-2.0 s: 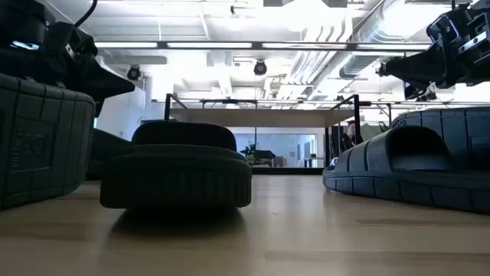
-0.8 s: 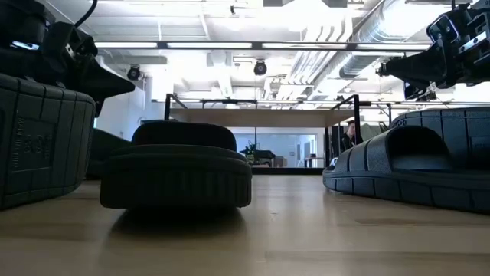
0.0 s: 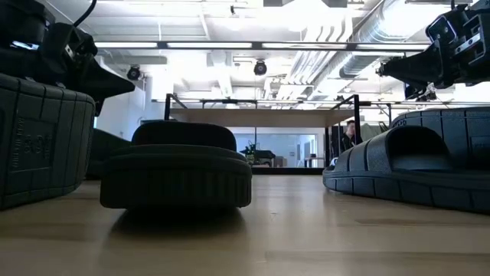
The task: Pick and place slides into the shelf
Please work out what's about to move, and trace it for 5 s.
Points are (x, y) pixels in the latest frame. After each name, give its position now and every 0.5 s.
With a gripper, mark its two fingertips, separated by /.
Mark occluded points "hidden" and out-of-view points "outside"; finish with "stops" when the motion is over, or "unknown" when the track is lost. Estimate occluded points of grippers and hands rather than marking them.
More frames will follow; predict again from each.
robot's left gripper: (134, 86)/(134, 86) outside outside outside outside outside outside outside outside outside outside
robot's right gripper: (383, 70)/(383, 70) (389, 11)/(389, 11) outside outside outside outside outside outside outside outside outside/(488, 116)

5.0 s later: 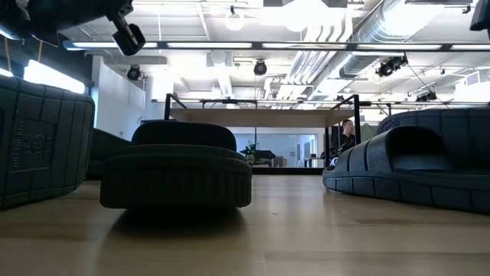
black rubber slide sandal: (446, 148) (436, 147) (430, 146) (422, 131) (400, 60) (339, 8) (312, 41) (298, 65) (303, 75) (308, 85) (313, 87)
robot's right gripper: outside/(488, 116) (472, 131)/(463, 129) (443, 128)/(439, 126) (434, 123)/(433, 123) (401, 27)/(401, 27) outside (305, 8)/(305, 8) (294, 60)/(294, 60) (310, 76)/(310, 76) (311, 79)/(311, 79) (311, 84)/(314, 82)

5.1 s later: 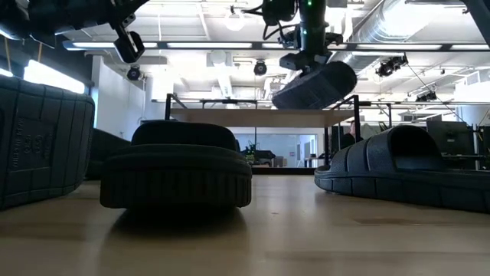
black rubber slide sandal: (315, 87) (312, 101) stops
black rubber slide sandal: (410, 171) (410, 171) (410, 171) (410, 171) (410, 171) (410, 171) (410, 171) (409, 171) (407, 172) (402, 173) (396, 159)
robot's left gripper: outside outside outside outside outside outside outside outside outside outside (157, 1)/(157, 1)
robot's right gripper: (311, 84)/(315, 81) (305, 83)/(311, 80) (304, 62)/(309, 60) outside outside (445, 47)/(431, 45) (454, 127)/(440, 122) (412, 126)/(402, 120) (404, 134)/(393, 126) (375, 148)/(367, 139) (362, 143)/(362, 143)

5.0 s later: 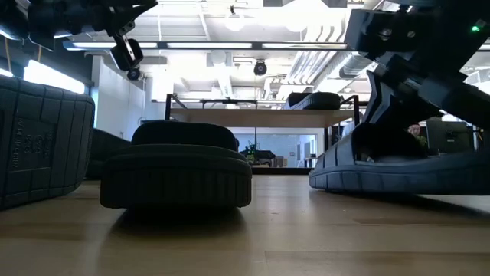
black rubber slide sandal: (400, 163) (351, 115) (303, 67) (254, 19) (260, 65) (266, 96) (273, 100) stops
robot's right gripper: (363, 144)/(362, 143) (321, 59)/(321, 59) outside (256, 7)/(256, 7) (258, 63)/(258, 63) (262, 90)/(262, 90) (268, 95)/(268, 95) (267, 98)/(267, 97) (265, 101)/(265, 96) (268, 101)/(268, 94) (264, 96)/(264, 88)

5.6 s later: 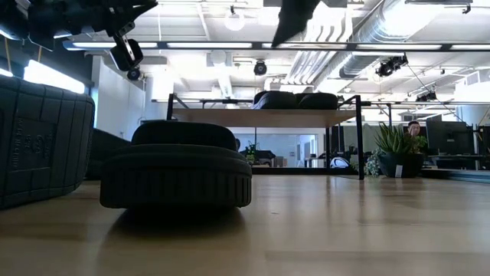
black rubber slide sandal: (178, 166) (178, 166) (178, 166) (178, 166) (181, 165) (194, 164) (210, 154) (215, 62) (251, 23) (366, 83) (399, 136)
robot's left gripper: (157, 1)/(157, 1) (157, 1)/(157, 1) (157, 1)/(157, 1) (157, 1)/(157, 1) (157, 2)/(157, 2) (157, 8)/(157, 8) (157, 9)/(157, 9) (157, 9)/(157, 9) (157, 10)/(157, 10) (157, 16)/(157, 16) (157, 16)/(157, 16)
robot's right gripper: (272, 47)/(275, 42) outside (252, 62)/(253, 64) (224, 119)/(229, 113) (210, 134)/(216, 129) (211, 143)/(217, 136) (210, 146)/(213, 143) (207, 72)/(207, 72) outside (413, 61)/(413, 61) (392, 130)/(392, 130)

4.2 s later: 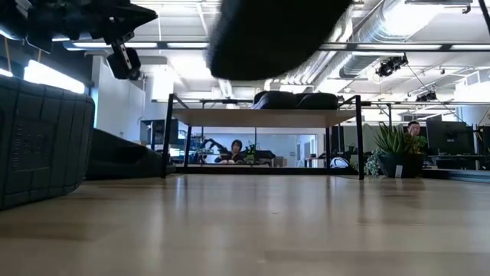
black rubber slide sandal: (274, 27) (428, 121) (380, 146) (358, 157) (346, 165) stops
robot's right gripper: outside (445, 118)/(445, 118) (379, 132)/(379, 132) (360, 148)/(360, 148) (354, 152)/(354, 152) (358, 153)/(363, 148) (364, 149)/(374, 142) (359, 119)/(370, 113) outside/(411, 4) (433, 41)/(433, 42) (397, 172)/(397, 172)

